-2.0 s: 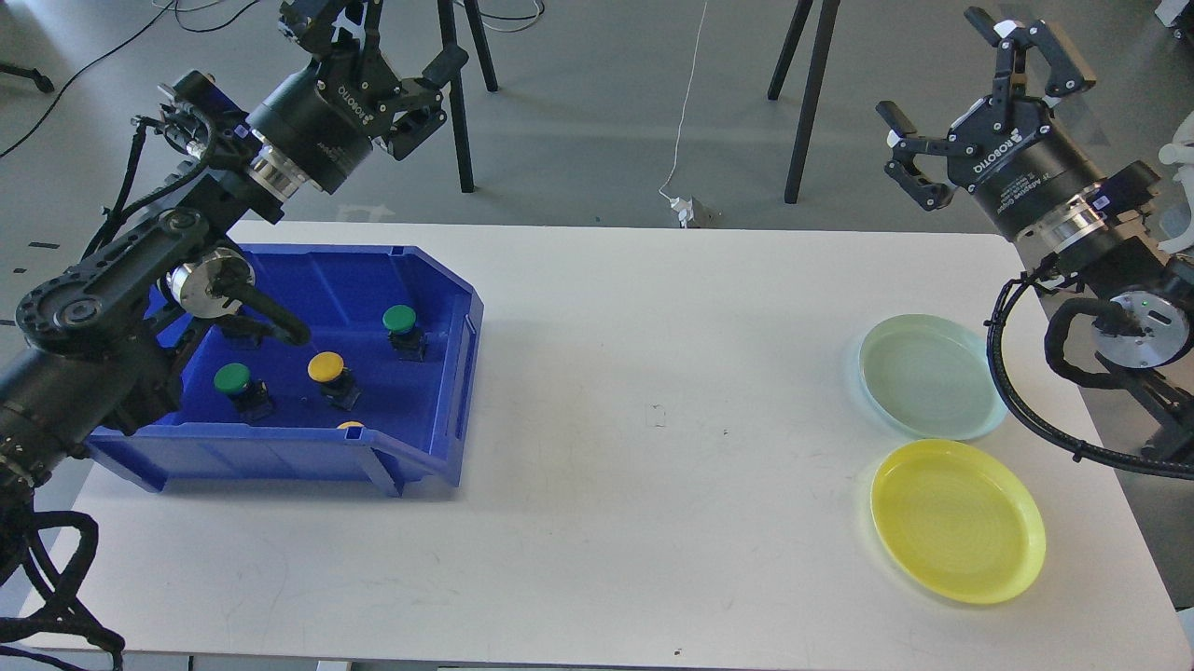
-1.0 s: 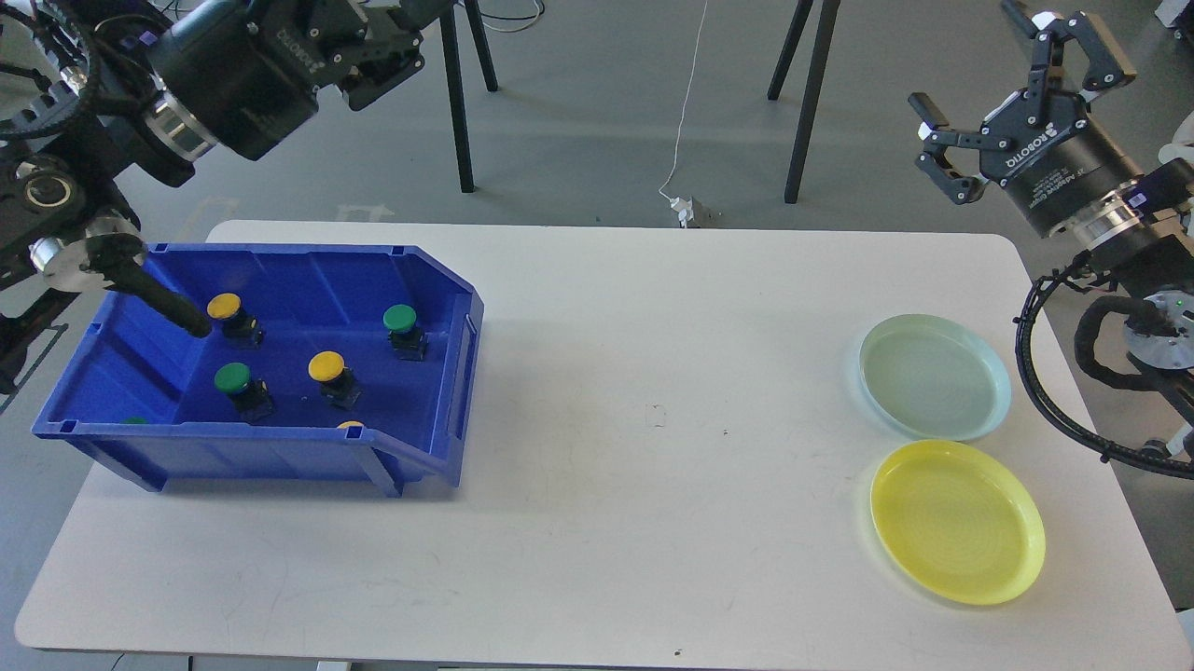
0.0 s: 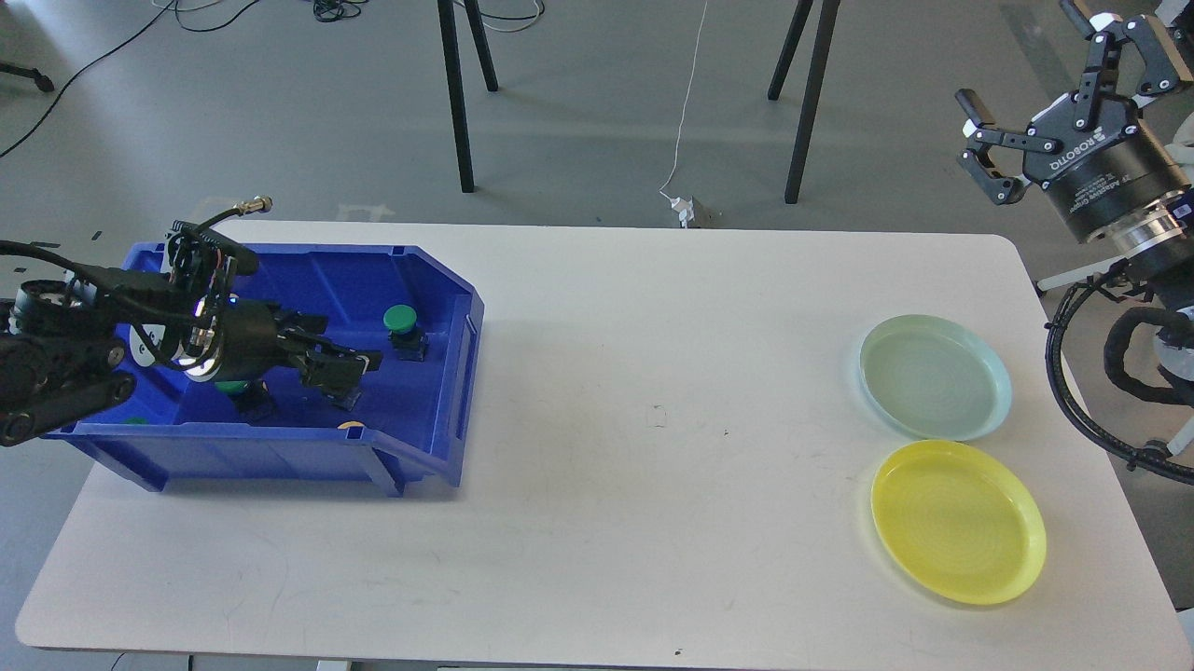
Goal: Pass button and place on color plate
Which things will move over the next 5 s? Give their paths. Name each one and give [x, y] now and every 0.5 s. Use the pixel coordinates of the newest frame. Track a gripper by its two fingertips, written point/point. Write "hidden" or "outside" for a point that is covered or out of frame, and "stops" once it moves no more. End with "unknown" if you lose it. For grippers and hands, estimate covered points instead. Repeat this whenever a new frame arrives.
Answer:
yellow push button: [334, 378] [335, 380] [337, 373] [338, 359] [332, 324] [569, 211] [689, 231] [692, 231] [691, 226] [693, 219] [722, 231]
robot's left gripper: [366, 358]/[314, 327] [359, 374]/[306, 344] [359, 381]/[322, 359] [348, 374]/[329, 363] [330, 313]/[325, 311] [564, 175]/[562, 179] [669, 208]/[668, 214] [673, 209]/[671, 215] [673, 204]/[671, 210] [671, 194]/[670, 202] [670, 174]/[661, 223]
robot's right gripper: [1064, 3]/[967, 87] [1062, 12]/[965, 95] [1061, 21]/[966, 103] [1063, 29]/[968, 109] [1063, 35]/[968, 115] [1075, 88]/[984, 171] [886, 196]/[827, 285] [759, 203]/[707, 288] [731, 196]/[690, 260] [717, 203]/[701, 227] [713, 209]/[710, 213]

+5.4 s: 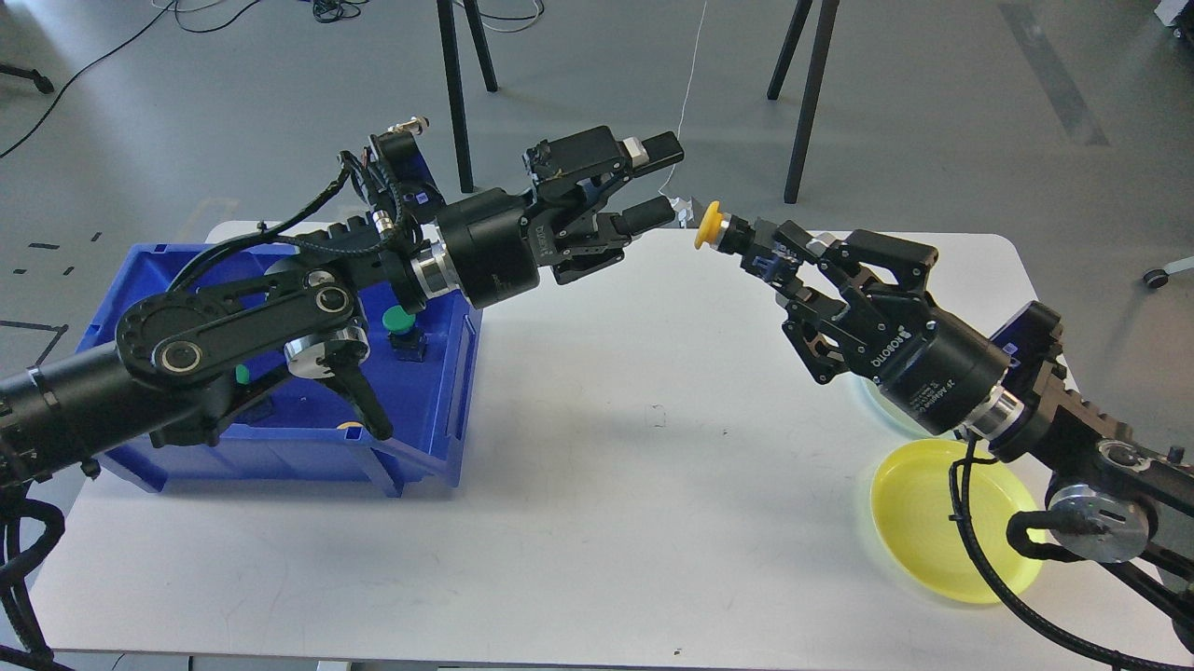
yellow push button: [746, 240] [975, 426] [990, 467] [975, 481] stops
green push button: [243, 390] [243, 390] [243, 390] [243, 390] [243, 390] [243, 390] [243, 390] [243, 390] [245, 390] [251, 366] [273, 296]
robot's left gripper: [671, 163]/[663, 220] [666, 161]/[660, 219] [666, 161]/[660, 219] [572, 106]/[573, 167] [324, 133]/[308, 174] [231, 329]/[175, 318] [244, 356]/[187, 346] [249, 375]/[192, 364] [260, 382]/[208, 373] [233, 383]/[229, 382] [250, 296]/[249, 296]
robot's right gripper: [776, 246]/[774, 250] [1010, 418]/[1009, 422] [1028, 477]/[1020, 538] [1013, 438]/[998, 505] [1021, 267]/[964, 342] [1177, 68]/[1050, 149] [1168, 84]/[1044, 162] [1168, 86]/[1043, 164] [1164, 99]/[1041, 176] [1161, 108]/[1039, 184] [1160, 115]/[1040, 191]

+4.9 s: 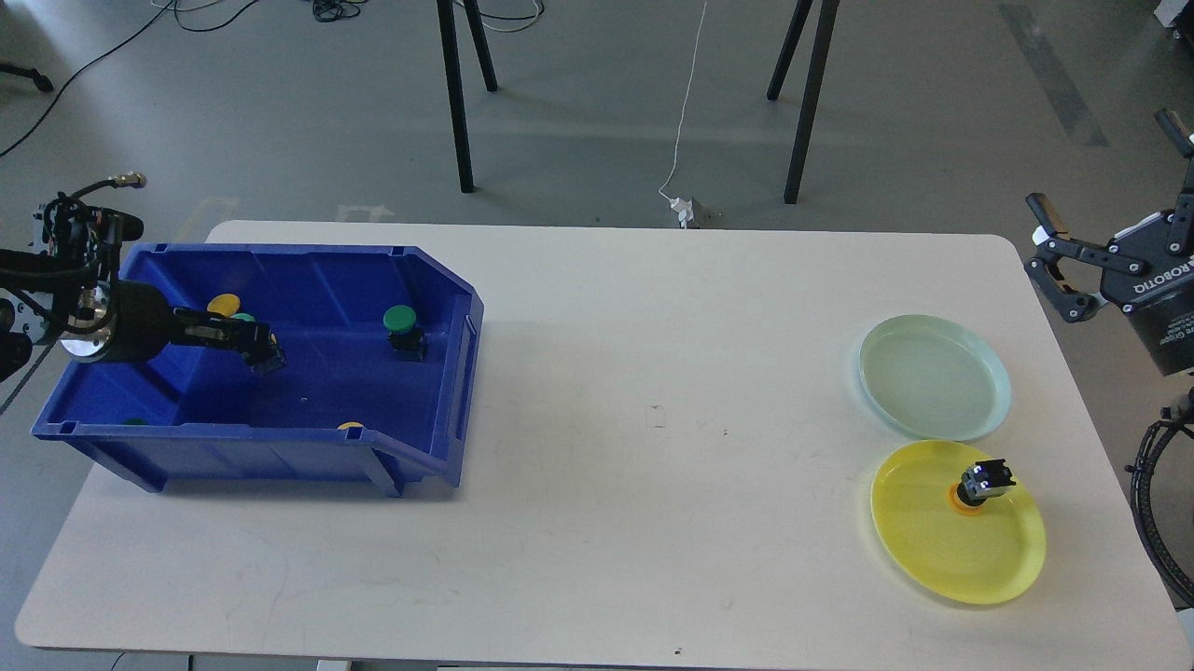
green push button: [256, 341] [484, 122] [646, 150] [703, 203] [702, 201] [698, 193] [698, 192] [734, 186] [875, 259] [954, 341] [940, 382]
robot's left gripper: [241, 331]/[239, 331] [448, 71]/[447, 73] [662, 178]/[662, 180] [675, 195]/[674, 197] [672, 192]/[671, 194] [672, 190]/[671, 193] [675, 180]/[664, 202] [672, 162]/[657, 202] stops
robot's right gripper: [1160, 116]/[1039, 191] [1105, 148]/[1000, 227] [956, 184]/[887, 273] [798, 169]/[754, 264] [744, 159]/[708, 236] [722, 182]/[717, 194] [719, 186]/[719, 187] [726, 196]/[725, 196] [936, 240]/[936, 241] [969, 361]/[950, 376] [1004, 333]/[938, 380]

